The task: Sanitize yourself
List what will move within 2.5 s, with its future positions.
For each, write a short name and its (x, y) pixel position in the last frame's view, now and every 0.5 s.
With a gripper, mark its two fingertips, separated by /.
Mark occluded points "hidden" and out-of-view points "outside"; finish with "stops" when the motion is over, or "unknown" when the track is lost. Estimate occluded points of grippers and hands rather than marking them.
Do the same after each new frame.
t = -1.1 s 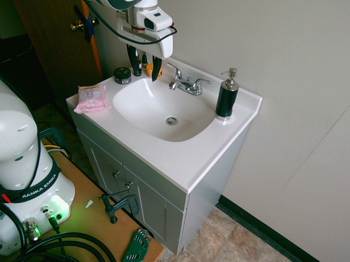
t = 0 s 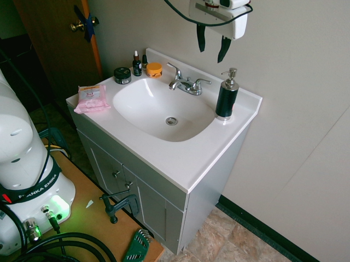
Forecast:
gripper: (223, 60)/(207, 50) (235, 61)/(224, 54) (235, 65)/(230, 61) (234, 67)/(234, 67) (234, 71)/(234, 71) (219, 52)/(219, 52)

